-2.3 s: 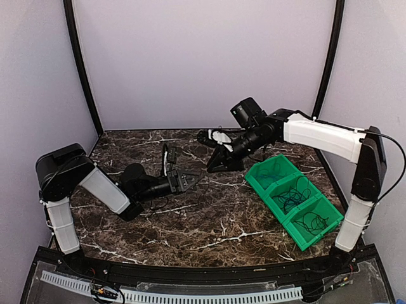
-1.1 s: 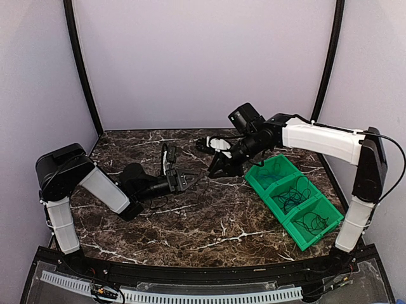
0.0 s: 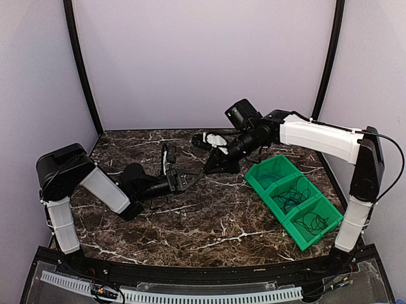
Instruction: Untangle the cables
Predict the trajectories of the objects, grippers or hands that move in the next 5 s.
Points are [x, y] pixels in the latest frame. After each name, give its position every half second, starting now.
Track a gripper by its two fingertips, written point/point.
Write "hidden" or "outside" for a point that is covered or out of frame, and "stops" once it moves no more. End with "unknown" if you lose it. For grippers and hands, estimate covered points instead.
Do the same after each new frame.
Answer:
robot's left gripper: [203, 175]/[203, 175] [202, 174]/[202, 174] [204, 177]/[204, 176] [196, 166]/[196, 164] [185, 158]/[189, 160] [203, 179]/[207, 183] [208, 181]/[210, 184] [209, 180]/[210, 181] [199, 174]/[199, 174] [192, 166]/[192, 165] [199, 177]/[202, 179]
robot's right gripper: [205, 173]/[205, 170] [204, 172]/[204, 172] [207, 177]/[207, 177] [207, 188]/[207, 188] [213, 179]/[213, 179] [213, 180]/[213, 180] [212, 180]/[212, 180] [212, 178]/[212, 178] [206, 174]/[206, 174] [212, 186]/[212, 186] [212, 185]/[212, 185]

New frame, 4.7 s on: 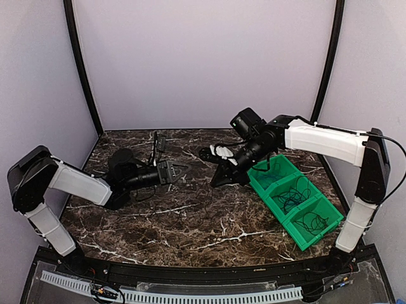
robot's left gripper: [192, 168]/[193, 168] [202, 179]/[205, 181] [204, 184]/[206, 186] [207, 184]/[208, 185] [206, 183]/[207, 184] [206, 182]/[206, 182] [196, 180]/[196, 180] [194, 175]/[195, 175] [194, 173]/[194, 173] [177, 148]/[182, 152] [200, 177]/[209, 181]
robot's right gripper: [212, 186]/[212, 186] [212, 184]/[212, 184] [212, 184]/[212, 184] [211, 183]/[211, 183] [212, 183]/[212, 183] [212, 183]/[212, 183] [211, 181]/[211, 181] [211, 182]/[211, 181] [212, 180]/[212, 180] [216, 179]/[216, 179] [216, 177]/[216, 177]

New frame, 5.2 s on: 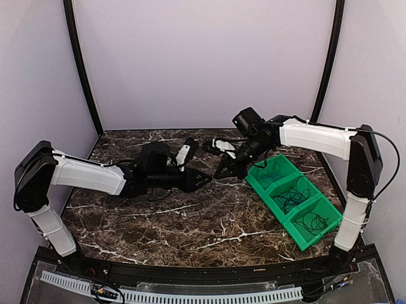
thin black cable: [206, 201] [205, 199] [202, 189] [224, 154] [262, 122] [302, 132] [324, 160] [336, 173] [335, 188] [315, 219] [309, 225]
robot's left gripper: [206, 177]/[211, 179] [204, 172]/[205, 172] [177, 150]/[177, 150] [166, 138]/[177, 141] [162, 139]/[176, 141] [160, 152]/[174, 154] [159, 162]/[173, 163] [165, 167]/[178, 168] [165, 170]/[177, 172] [158, 171]/[171, 172] [152, 184]/[167, 186]
robot's right gripper: [216, 177]/[216, 177] [217, 177]/[217, 177] [212, 170]/[212, 170] [232, 152]/[232, 152] [275, 100]/[275, 100] [322, 103]/[322, 102] [342, 142]/[342, 142] [367, 126]/[367, 126] [360, 153]/[360, 153] [330, 197]/[330, 197] [316, 215]/[316, 215]

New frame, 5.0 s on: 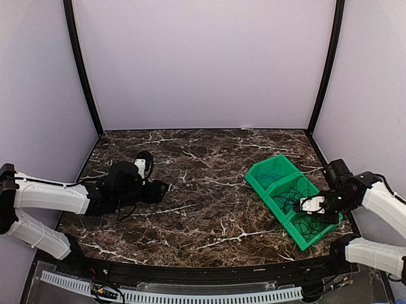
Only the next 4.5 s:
thin black cable: [175, 214] [175, 214] [175, 214] [175, 214] [175, 214] [203, 199] [254, 182] [298, 193] [316, 214] [312, 217]
robot's left gripper: [152, 184]/[167, 186] [149, 188]/[166, 189] [153, 198]/[167, 200] [156, 195]/[167, 200] [165, 199]/[168, 201] [200, 188]/[200, 188] [256, 150]/[256, 150] [303, 166]/[303, 166] [315, 199]/[315, 199] [308, 200]/[315, 203]
robot's right gripper: [316, 215]/[316, 215] [323, 206]/[322, 189] [295, 185]/[296, 169] [286, 184]/[287, 169] [284, 185]/[285, 169] [282, 170]/[286, 158] [292, 134]/[303, 126] [300, 112]/[313, 107] stops

